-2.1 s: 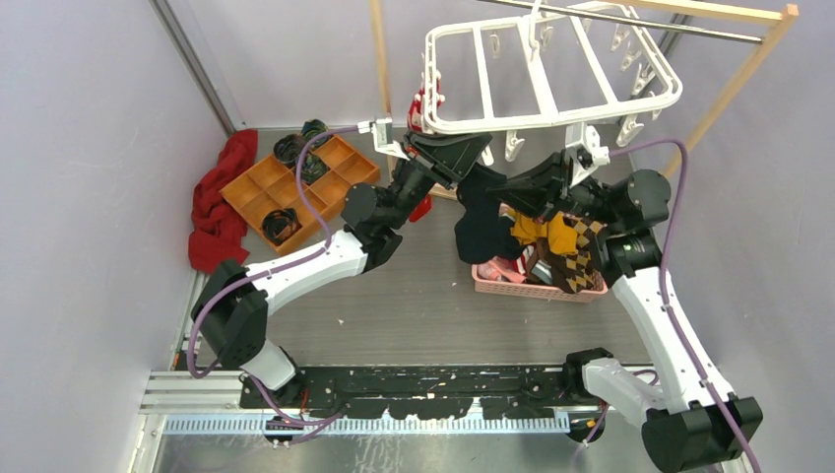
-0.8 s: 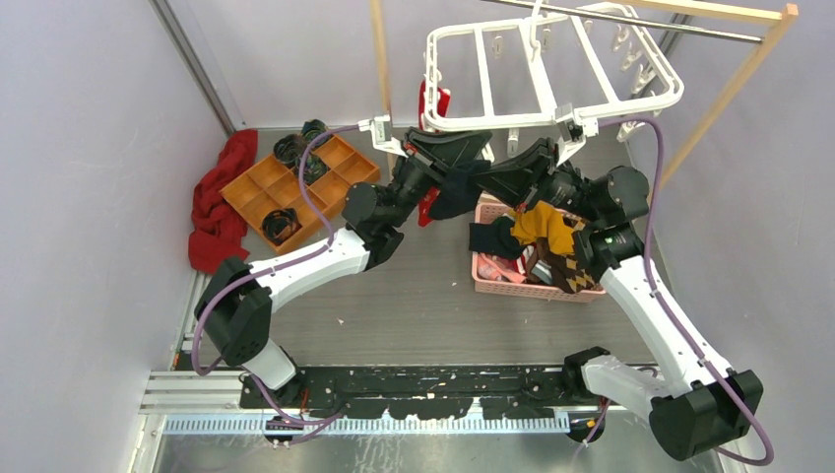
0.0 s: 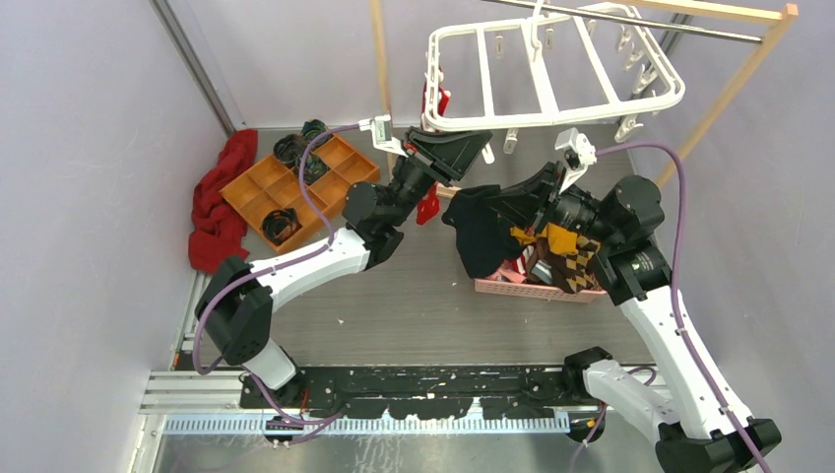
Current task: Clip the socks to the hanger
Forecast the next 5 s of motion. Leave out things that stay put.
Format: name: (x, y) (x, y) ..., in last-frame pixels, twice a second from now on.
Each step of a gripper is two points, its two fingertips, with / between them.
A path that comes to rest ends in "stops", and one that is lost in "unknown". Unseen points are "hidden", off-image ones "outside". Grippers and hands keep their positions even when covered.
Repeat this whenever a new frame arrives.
dark navy sock: (478, 231) (489, 213) (484, 212) (488, 207) (491, 203) (492, 201) (490, 198) (458, 188) (481, 194) (450, 197) (482, 194)
red patterned socks: (431, 150) (432, 150) (432, 150) (432, 150) (432, 150) (432, 150) (432, 151) (431, 149) (449, 148) (430, 157) (441, 153)
robot's left gripper: (485, 126)/(487, 128) (485, 126)/(487, 128) (486, 127)/(488, 129) (486, 127)/(488, 129) (485, 127)/(487, 129) (485, 127)/(488, 129) (478, 123)/(487, 131) (449, 145)/(460, 151) (408, 199)/(423, 207) (378, 243)/(396, 244) (376, 251)/(392, 246)
robot's right gripper: (484, 196)/(484, 196) (491, 188)/(491, 188) (492, 181)/(493, 181) (495, 171)/(495, 171) (496, 170)/(496, 169) (498, 167)/(498, 167) (498, 169)/(498, 168) (490, 203)/(502, 184) (503, 253)/(520, 225) (510, 279)/(524, 254) (502, 271)/(516, 250)

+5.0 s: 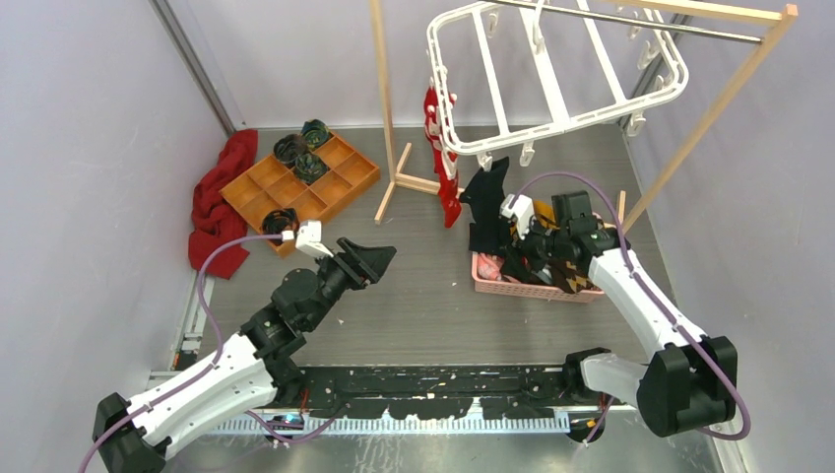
dark navy sock: (496, 238) (495, 238) (495, 239) (498, 243) (501, 258) (501, 266) (502, 260) (510, 255) (519, 250) (517, 275) (517, 280)
robot's left gripper: (376, 251)/(392, 246) (375, 251)/(390, 246) (374, 252)/(390, 247) (377, 249)/(392, 246) (395, 252)/(410, 252) (402, 250)/(416, 251) (406, 252)/(420, 254) (419, 255)/(431, 265) (430, 243)/(441, 267) (450, 234)/(459, 269) (476, 227)/(483, 263)
robot's right gripper: (501, 271)/(515, 249) (490, 261)/(498, 241) (485, 255)/(491, 239) (495, 247)/(495, 246) (499, 276)/(502, 268) (495, 277)/(498, 270) (491, 266)/(492, 264) (501, 245)/(501, 244) (515, 227)/(516, 226) (515, 253)/(515, 251) (514, 262)/(514, 260)

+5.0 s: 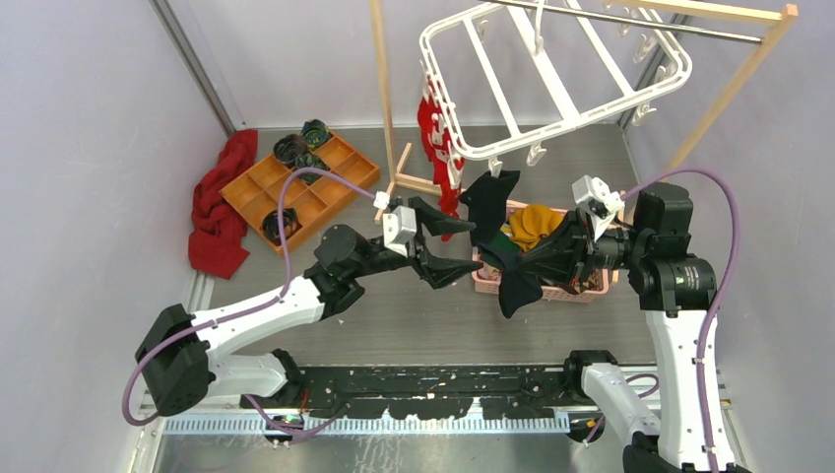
dark navy sock: (517, 280) (514, 281) (503, 273) (491, 266) (483, 260) (487, 262) (492, 270) (488, 285) (483, 292) (479, 289) (477, 284)
robot's left gripper: (476, 227)/(483, 263) (500, 247)/(500, 249) (470, 236)/(470, 237) (481, 241)/(482, 242) (481, 237)/(483, 238) (480, 237)/(482, 238) (454, 256)/(474, 274) (455, 256)/(472, 298) (481, 269)/(485, 282) (481, 270)/(482, 272) (480, 264)/(481, 266)
robot's right gripper: (514, 262)/(513, 260) (511, 269)/(511, 267) (512, 268)/(519, 230) (497, 270)/(503, 228) (490, 268)/(500, 229) (492, 250)/(500, 233) (499, 245)/(499, 244) (494, 270)/(494, 269) (491, 269)/(491, 268) (496, 265)/(499, 246) (532, 214)/(548, 189)

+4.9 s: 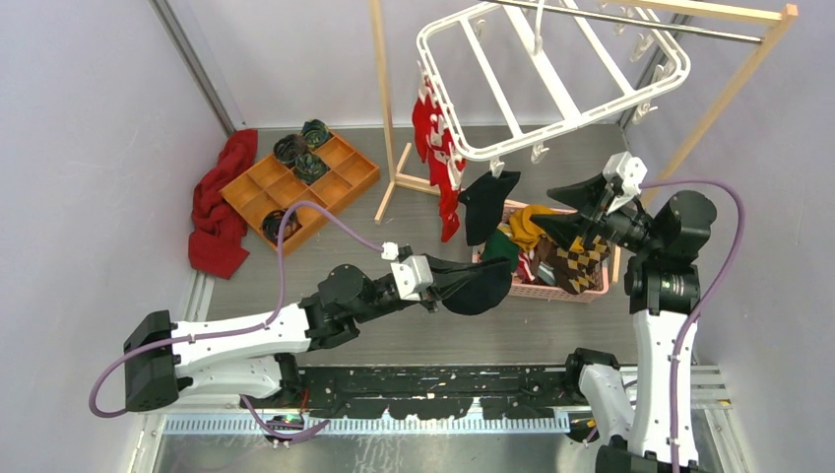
dark navy sock: (485, 204) (489, 205) (487, 204) (487, 202) (485, 200) (488, 203) (484, 201) (479, 199) (475, 197) (470, 195) (468, 194)
dark navy sock: (478, 286) (473, 272) (476, 258) (484, 250) (484, 240) (477, 230) (471, 223) (467, 218) (460, 213) (455, 209) (453, 207)
robot's left gripper: (481, 265)/(482, 267) (478, 252)/(479, 254) (484, 235)/(484, 236) (490, 230)/(491, 232) (491, 215)/(492, 217) (488, 200)/(489, 201) (479, 194)/(480, 195) (477, 186)/(478, 188) (468, 180)/(469, 181) (461, 175)/(462, 176) (459, 172)/(460, 173)
robot's right gripper: (532, 215)/(547, 192) (537, 192)/(554, 161) (541, 167)/(560, 131) (529, 163)/(546, 128) (517, 165)/(535, 133) (517, 161)/(539, 129) (517, 159)/(538, 126) (513, 160)/(533, 127) (511, 160)/(530, 127) (510, 159)/(527, 127) (508, 160)/(522, 133)

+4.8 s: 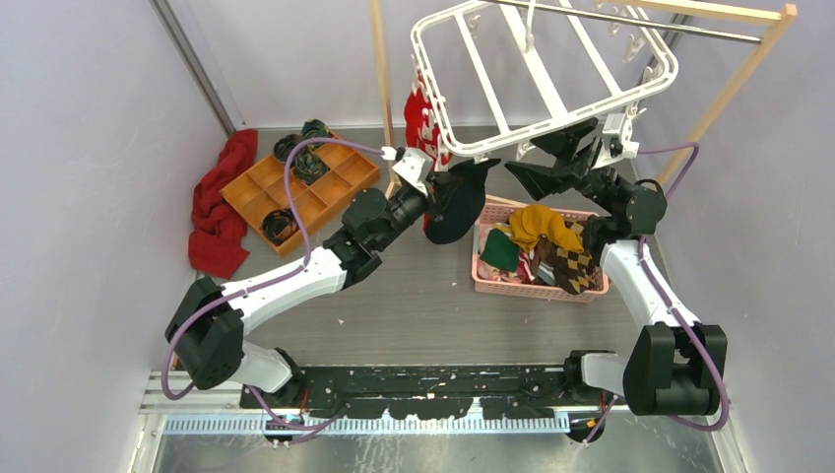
robot's right gripper: (508, 161)/(522, 131) (511, 155)/(519, 137) (508, 160)/(524, 129) (498, 159)/(514, 127) (496, 147)/(512, 117) (497, 147)/(509, 121) (491, 153)/(503, 123) (487, 158)/(498, 127) stops

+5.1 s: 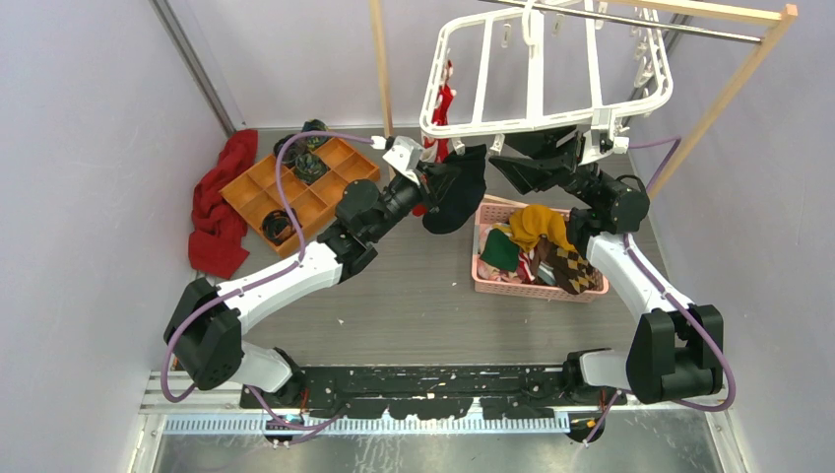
dark navy sock: (454, 199) (454, 199) (454, 200) (454, 200) (458, 201) (466, 200) (473, 200) (474, 201) (474, 199) (473, 199) (467, 200)
robot's left gripper: (457, 165)/(458, 166) (457, 165)/(458, 166) (457, 165)/(458, 166) (458, 166)/(459, 166) (467, 173)/(468, 174) (479, 162)/(480, 163) (481, 166)/(482, 167) (482, 167)/(483, 168) (482, 164)/(483, 165) (482, 163)/(483, 164) (477, 171)/(478, 172)

